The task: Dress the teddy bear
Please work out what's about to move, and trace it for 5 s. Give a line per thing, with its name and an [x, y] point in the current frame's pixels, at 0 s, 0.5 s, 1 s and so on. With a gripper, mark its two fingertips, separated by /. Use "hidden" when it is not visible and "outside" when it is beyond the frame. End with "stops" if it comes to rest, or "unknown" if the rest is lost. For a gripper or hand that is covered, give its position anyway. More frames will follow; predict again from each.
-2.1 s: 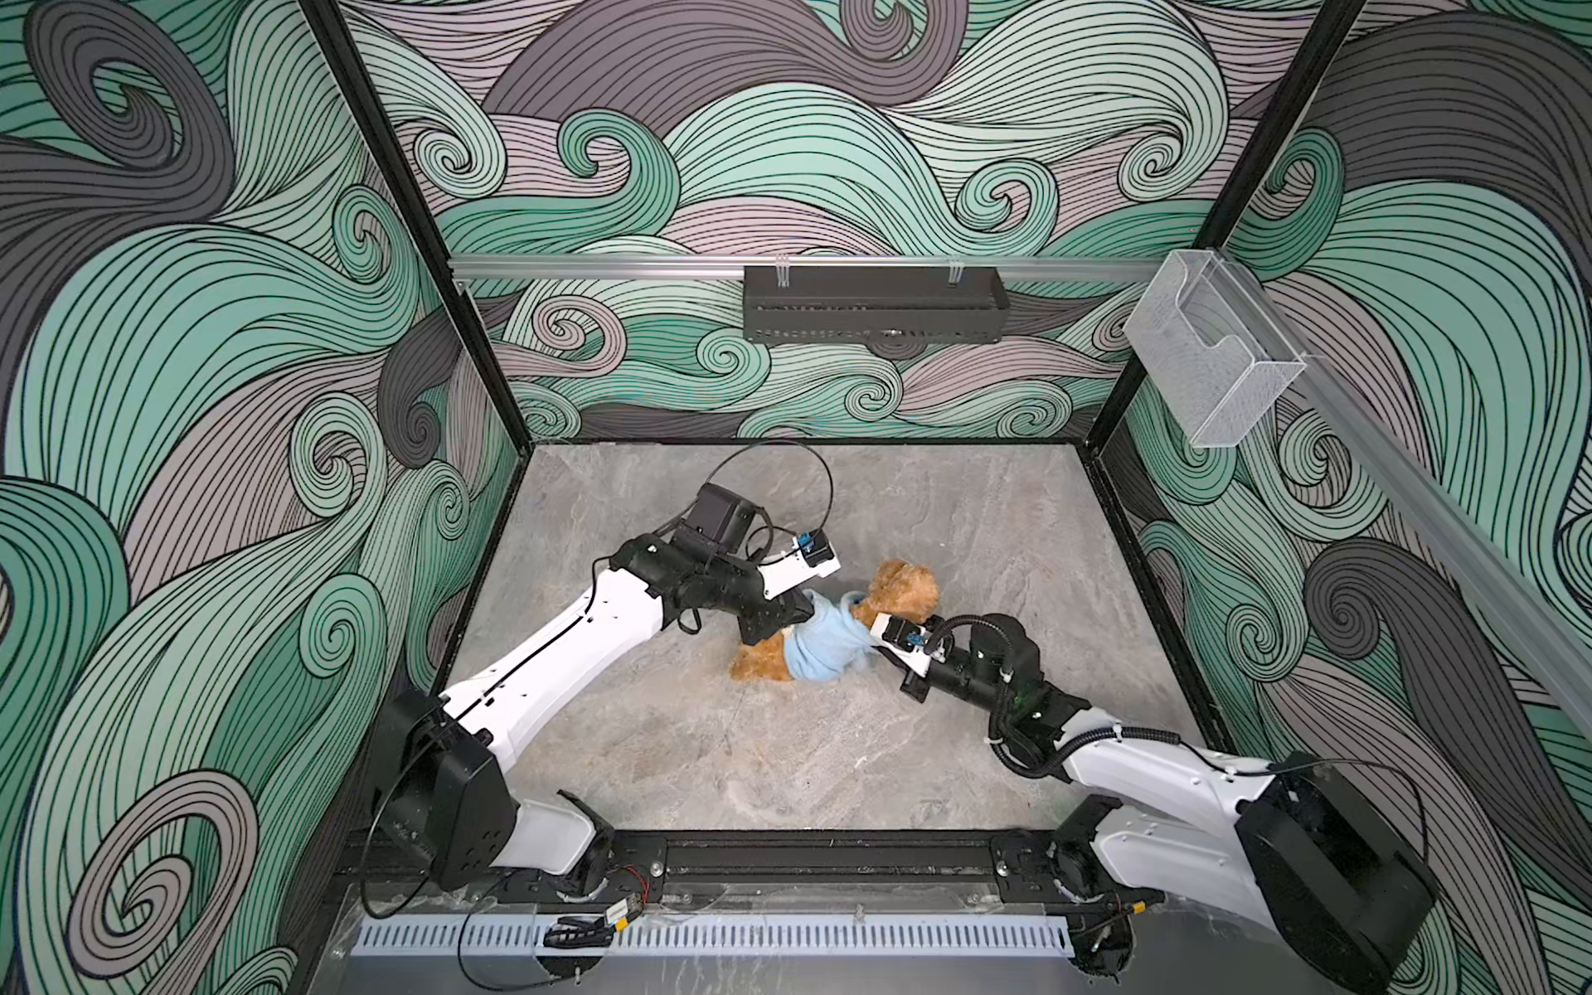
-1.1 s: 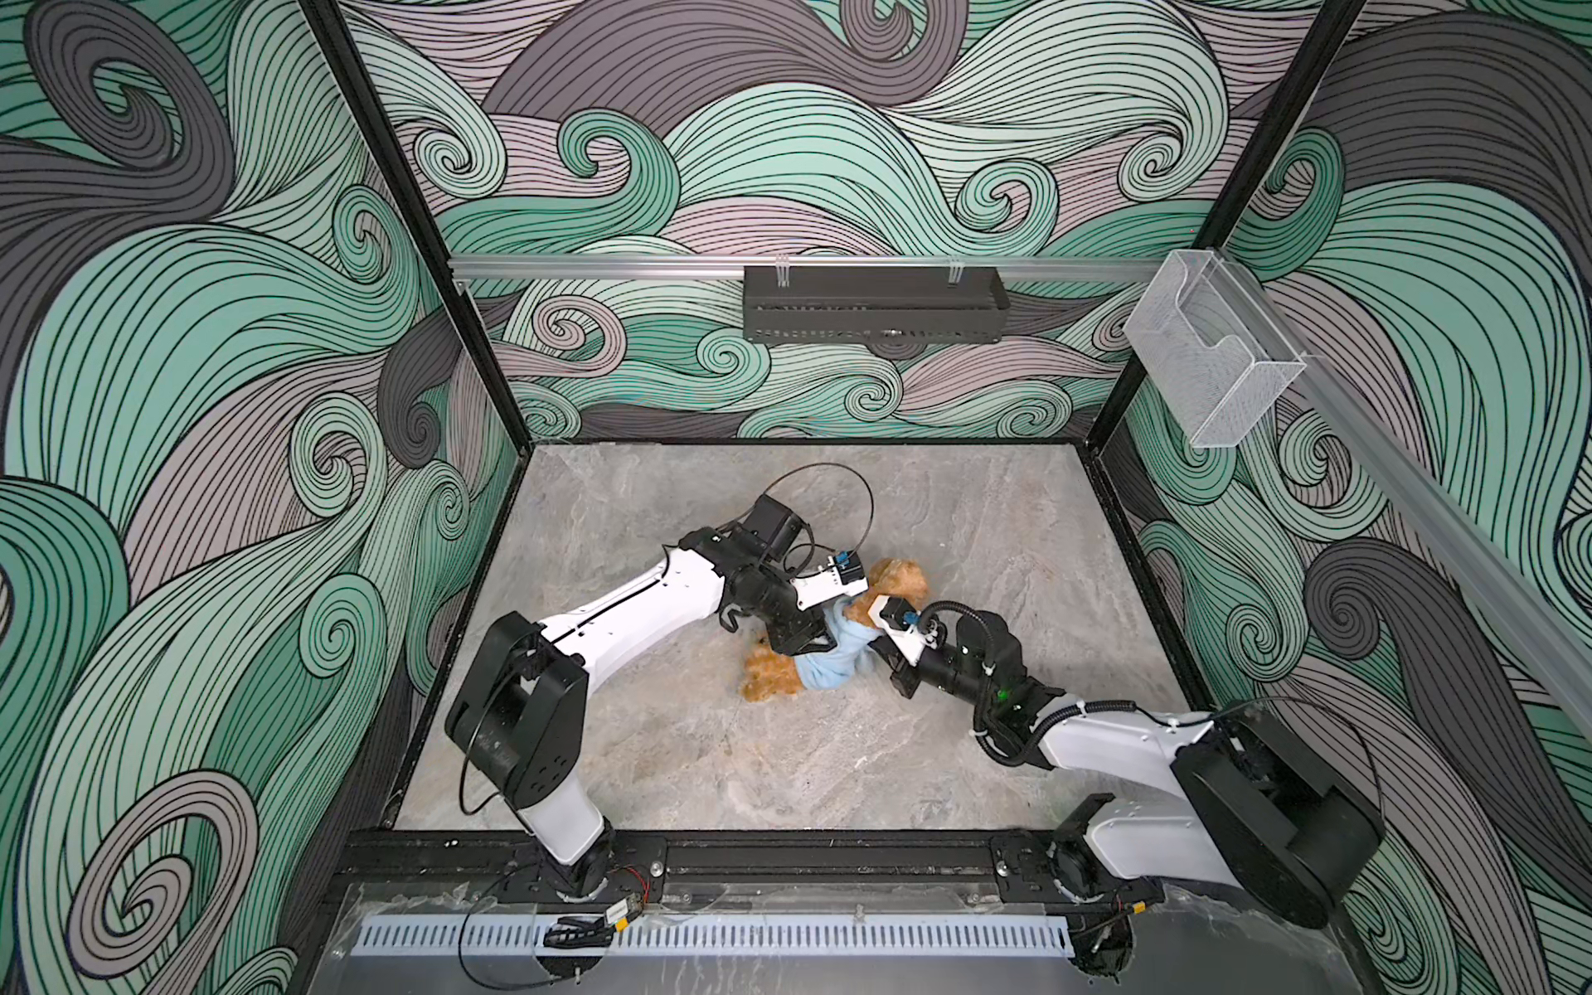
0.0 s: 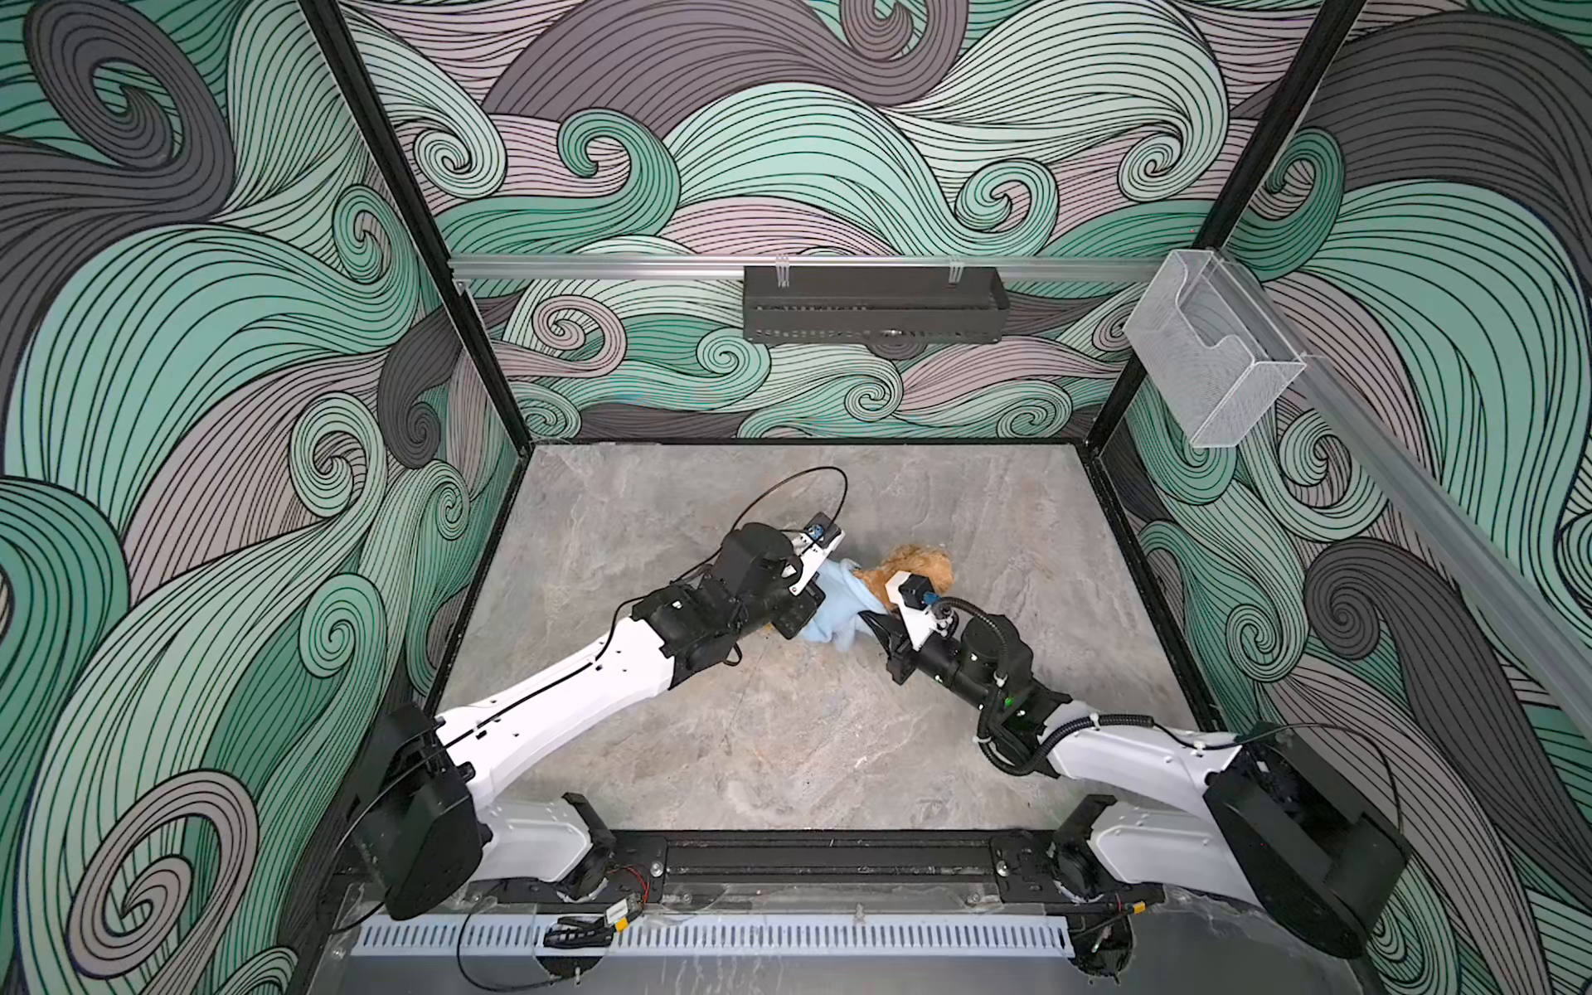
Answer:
brown teddy bear: [846, 597] [838, 601] [836, 608] [843, 619] [837, 633] [838, 634] [838, 634] [838, 634] [840, 618] [840, 597] [832, 603]
light blue shirt: [836, 604] [828, 609] [827, 618] [831, 629] [826, 645] [826, 647] [827, 647] [829, 649] [829, 629] [825, 604] [824, 611]
robot's left gripper: [808, 568]/[809, 569] [802, 580]/[803, 581] [809, 596]/[816, 611] [792, 583]/[798, 595] [809, 617]/[809, 618] [807, 624]/[809, 632] [807, 616]/[811, 636] [825, 631]/[830, 653] [817, 605]/[818, 606] [799, 568]/[800, 569] [802, 582]/[803, 583]
robot's right gripper: [861, 607]/[865, 603] [848, 593]/[853, 589] [852, 610]/[856, 606] [863, 635]/[866, 630] [858, 647]/[860, 640] [860, 645]/[862, 639] [860, 645]/[862, 639] [858, 647]/[861, 641] [860, 619]/[863, 614] [867, 606]/[871, 601] [857, 606]/[861, 602]

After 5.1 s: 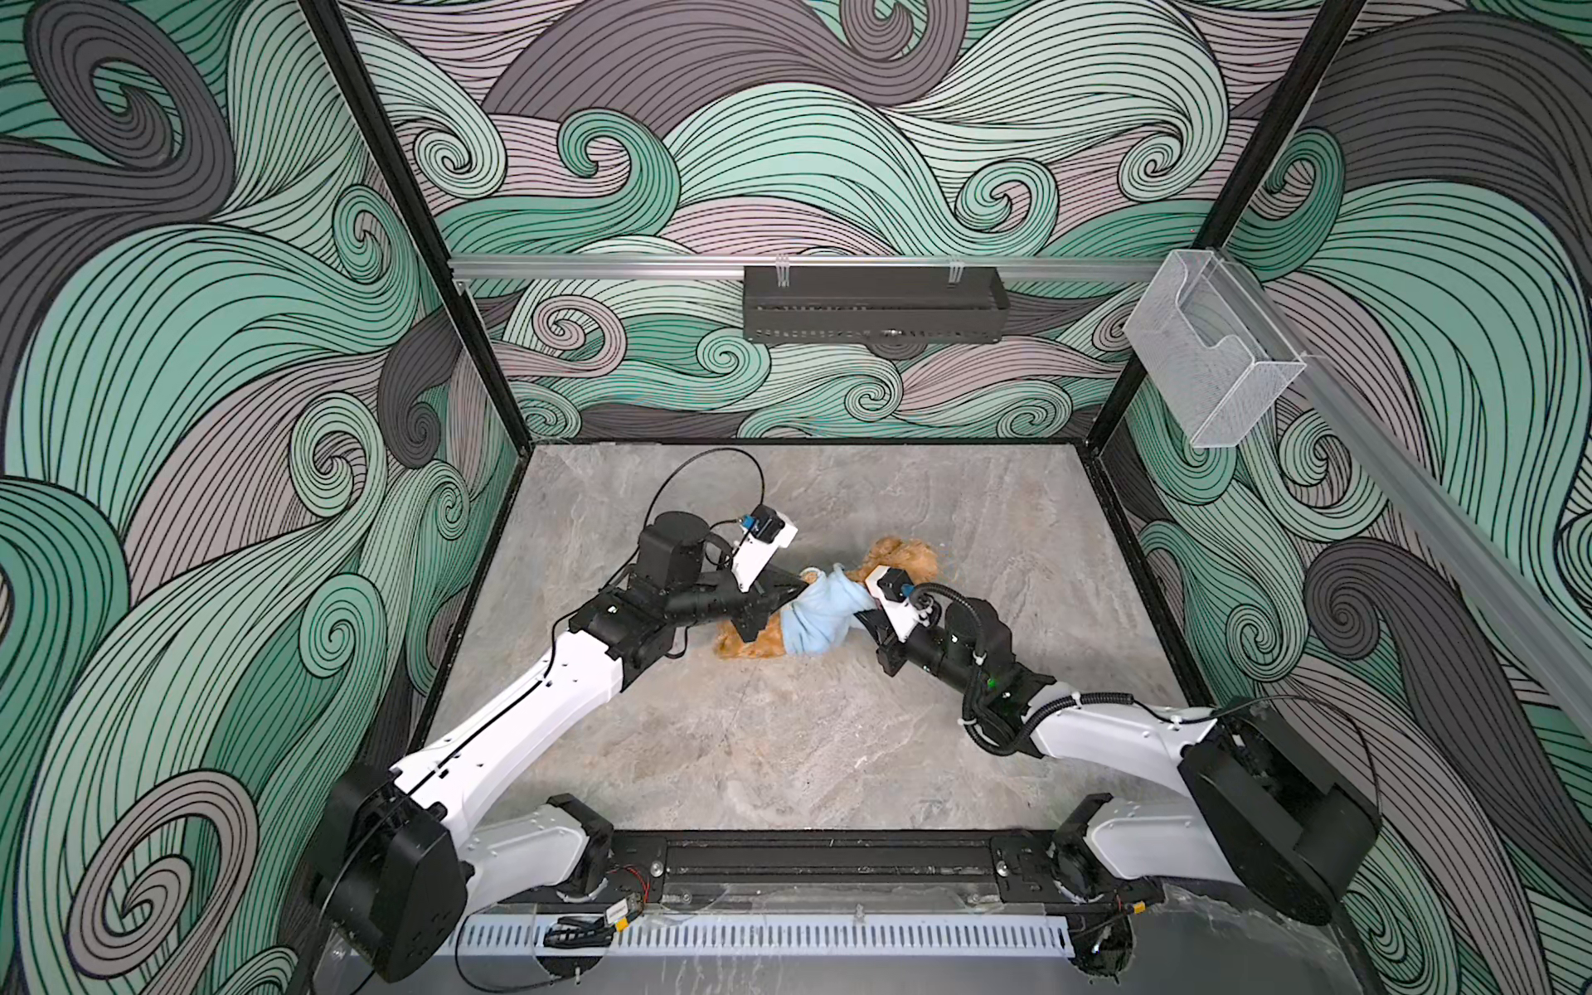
brown teddy bear: [831, 604] [830, 598] [823, 614] [809, 617] [786, 617] [791, 627] [796, 624] [796, 627] [816, 627] stops
light blue shirt: [823, 612] [812, 605] [823, 619] [808, 619] [808, 617] [816, 629] [811, 632] [811, 634] [823, 642] stops
robot's left gripper: [805, 585]/[806, 586] [773, 562]/[774, 562] [809, 602]/[810, 603] [767, 579]/[768, 580] [794, 582]/[796, 583] [805, 588]/[806, 588] [805, 590]/[806, 590] [795, 589]/[796, 589] [795, 589]/[804, 594] [828, 599]/[839, 608] [832, 609]/[841, 618]
robot's right gripper: [852, 604]/[856, 600] [847, 611]/[851, 606] [844, 605]/[848, 601] [842, 621]/[846, 617] [866, 629]/[905, 602] [818, 615]/[851, 576] [797, 609]/[809, 593] [801, 617]/[810, 606] [818, 632]/[824, 625] stops

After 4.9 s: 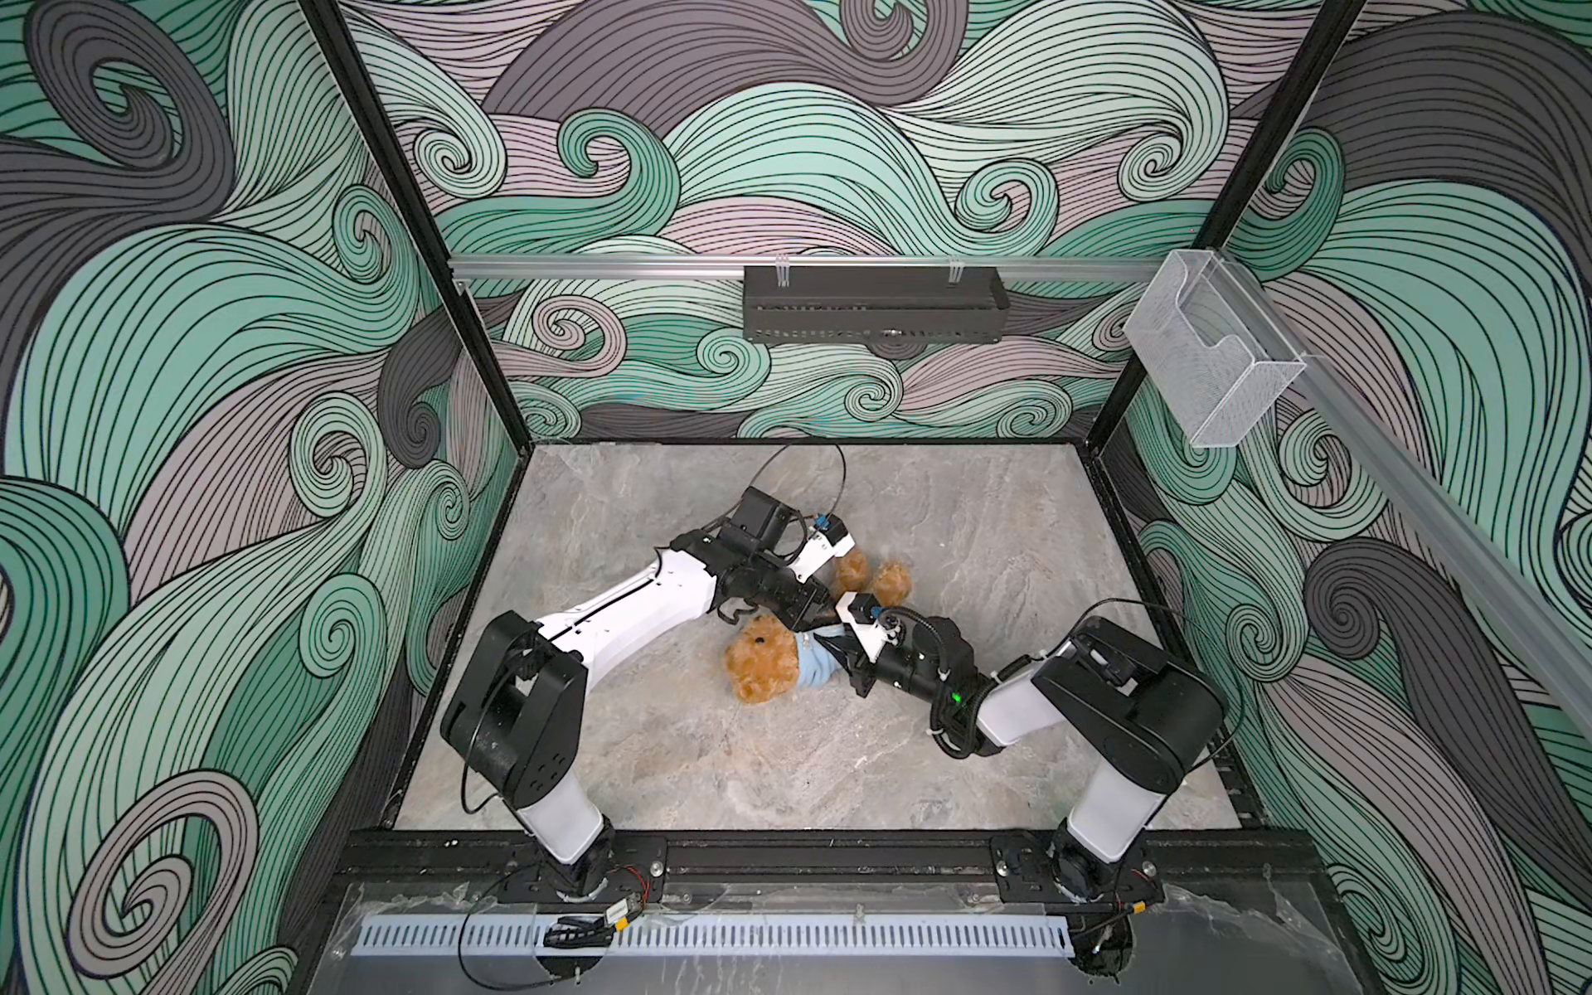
robot's left gripper: [833, 609]/[842, 618] [831, 611]/[838, 617] [830, 625]/[834, 629] [830, 615]/[831, 616] [832, 608]/[833, 609] [819, 591]/[820, 592] [831, 609]/[850, 620] [855, 611]/[873, 621] [864, 627]/[876, 635] [861, 621]/[862, 622] [842, 612]/[842, 612]
robot's right gripper: [816, 635]/[820, 628] [816, 636]/[820, 630] [817, 638]/[820, 633] [815, 636]/[840, 605] [813, 627]/[828, 610] [828, 647]/[846, 630] [825, 652]/[851, 625] [829, 644]/[849, 623] [829, 642]/[847, 624] [829, 643]/[855, 616] [828, 638]/[844, 622]

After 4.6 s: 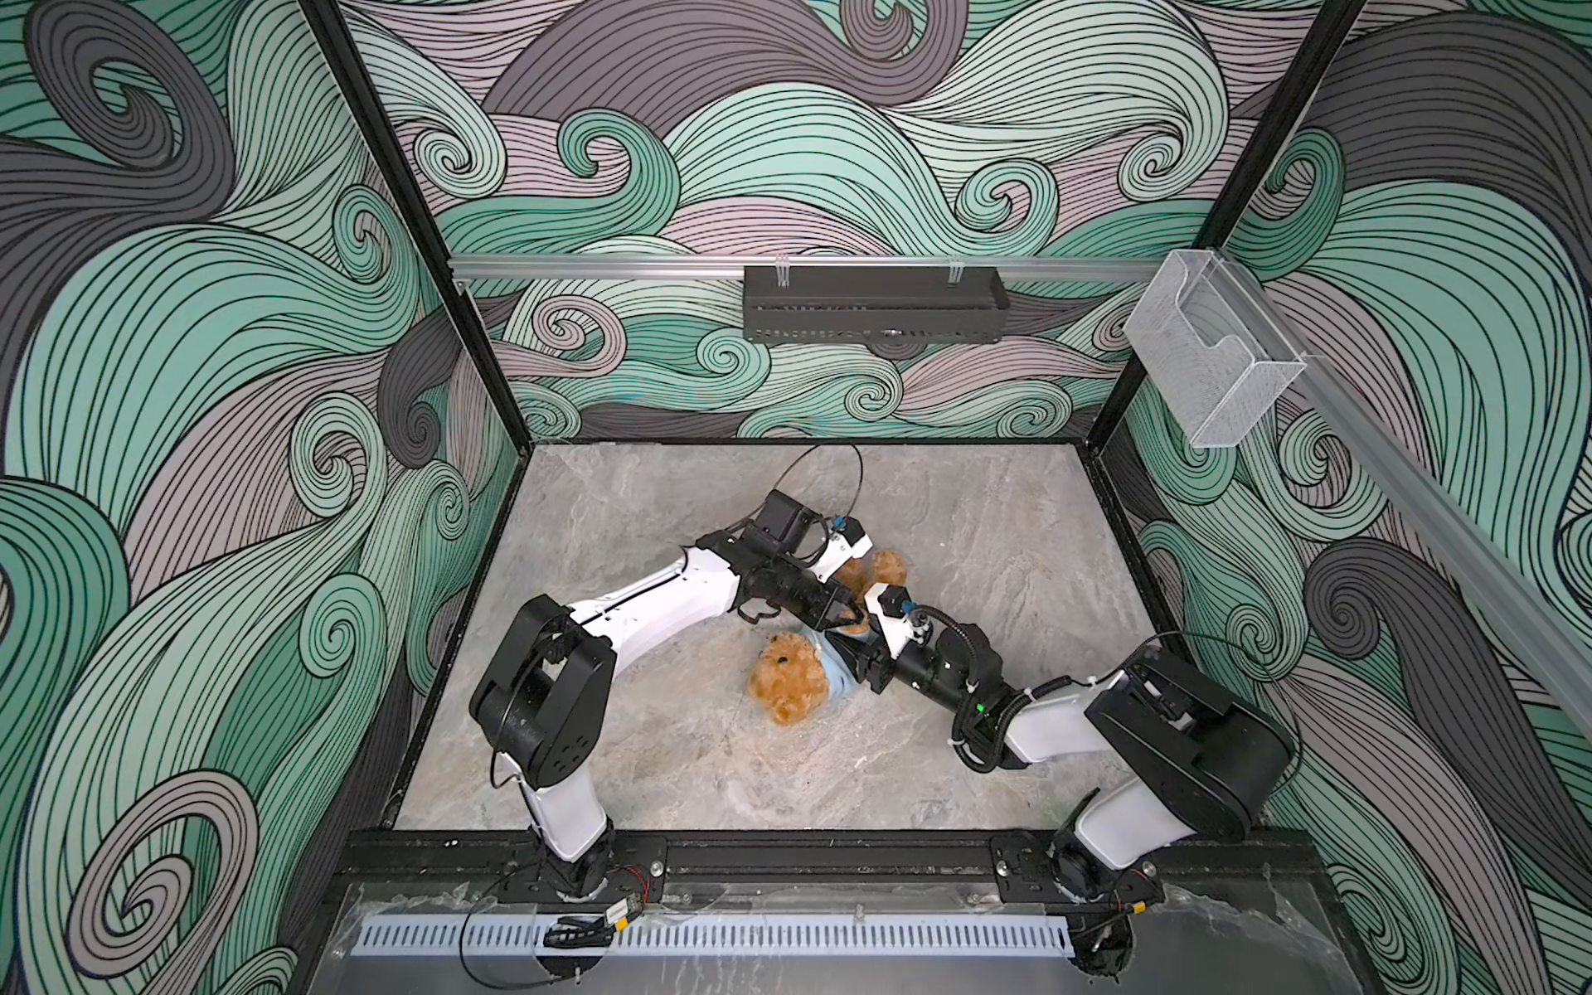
light blue shirt: [836, 649] [832, 651] [831, 632] [846, 629] [848, 641] [853, 634] [853, 622] [845, 609] [837, 597] [825, 611] [826, 608]
robot's left gripper: [860, 619]/[860, 620] [836, 608]/[837, 609] [824, 593]/[825, 594] [846, 630]/[863, 648] [779, 615]/[824, 627] [809, 676]/[838, 677] [785, 613]/[787, 615] [774, 576]/[776, 579] [774, 584]/[775, 587] [731, 560]/[768, 597] [802, 620]/[823, 647]
robot's right gripper: [827, 633]/[849, 609] [826, 639]/[841, 622] [835, 632]/[866, 602] [902, 575]/[934, 563] [876, 628]/[884, 625] [886, 659]/[897, 657] [907, 568]/[952, 553] [902, 546]/[937, 534] [876, 600]/[897, 590] [867, 637]/[875, 638] [870, 631]/[879, 634]

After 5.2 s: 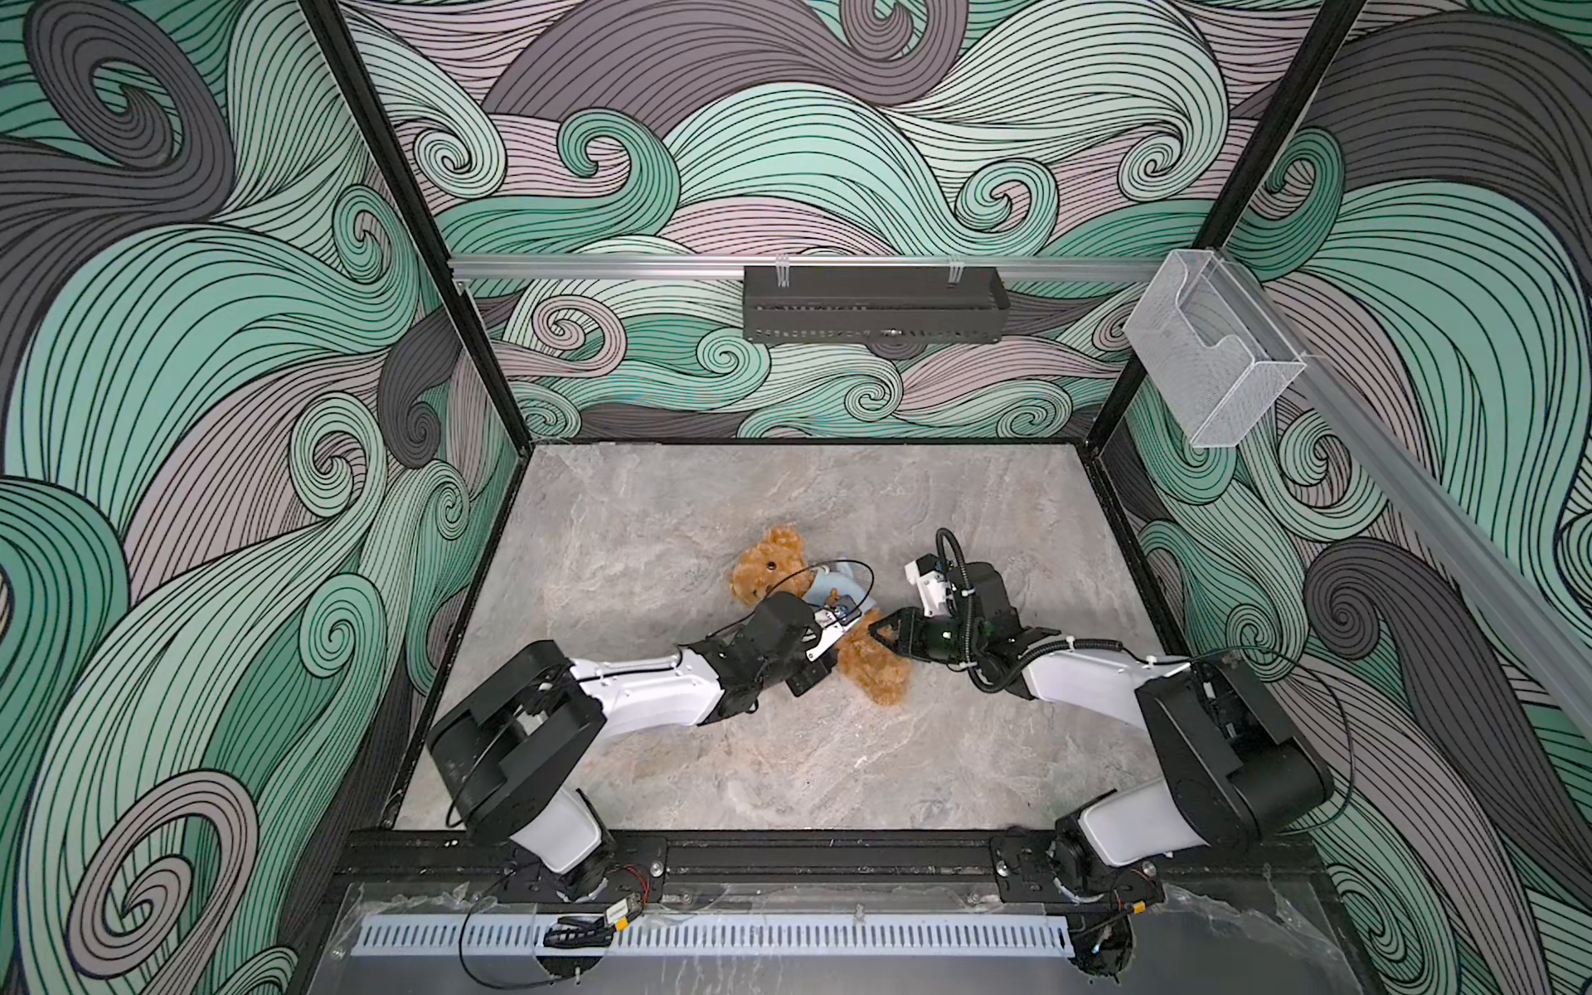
brown teddy bear: [826, 612] [831, 614] [836, 617] [839, 625] [840, 629] stops
robot's left gripper: [819, 626]/[835, 650] [832, 628]/[833, 629] [833, 619]/[834, 620] [837, 634]/[837, 635] [828, 633]/[829, 634] [826, 618]/[843, 634] [839, 612]/[851, 624] [857, 621]/[858, 621] [853, 630]/[853, 630] [842, 637]/[843, 638] [845, 669]/[846, 670]
robot's right gripper: [870, 630]/[879, 633] [869, 627]/[880, 631] [848, 629]/[875, 617] [840, 622]/[870, 608] [854, 608]/[865, 604] [860, 607]/[863, 605] [860, 609]/[864, 608] [853, 611]/[876, 603] [859, 607]/[878, 607] [865, 598]/[885, 603] [872, 617]/[886, 625]

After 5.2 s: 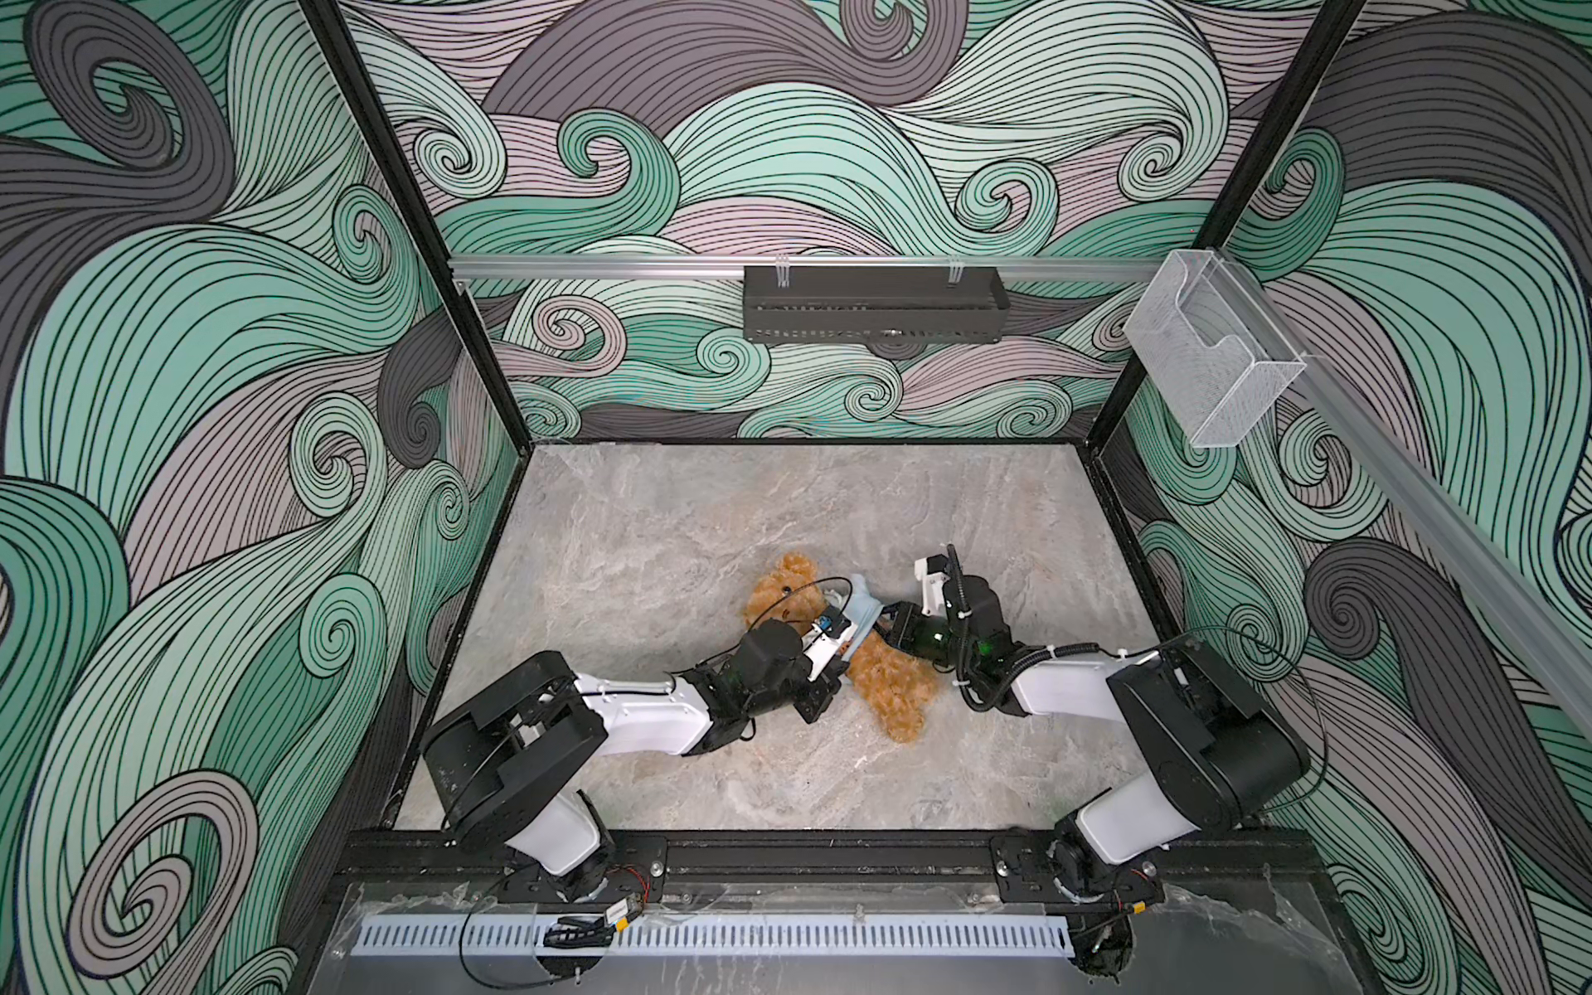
brown teddy bear: [846, 639] [851, 622] [846, 636] [850, 627] [844, 625] [825, 650] [818, 653] [804, 649] [805, 649] [813, 658] [820, 666]
light blue shirt: [846, 619] [853, 602] [851, 618] [854, 603] [846, 605] [835, 630] [830, 633] [816, 629] [814, 629] [819, 640] [820, 649]
robot's left gripper: [846, 668]/[847, 669] [870, 652]/[871, 653] [860, 674]/[861, 675] [855, 687]/[869, 708] [791, 593]/[836, 639] [797, 574]/[828, 628] [823, 607]/[834, 632] [810, 617]/[812, 623] [812, 615]/[814, 622] [812, 613]/[818, 633] [787, 615]/[792, 629]
robot's right gripper: [871, 613]/[880, 617] [877, 583]/[887, 586] [877, 606]/[888, 611] [876, 576]/[879, 576] [865, 582]/[866, 581] [845, 612]/[846, 609] [842, 614]/[843, 610] [866, 638]/[892, 594] [826, 644]/[848, 591] [829, 629]/[834, 615] [842, 644]/[845, 637]

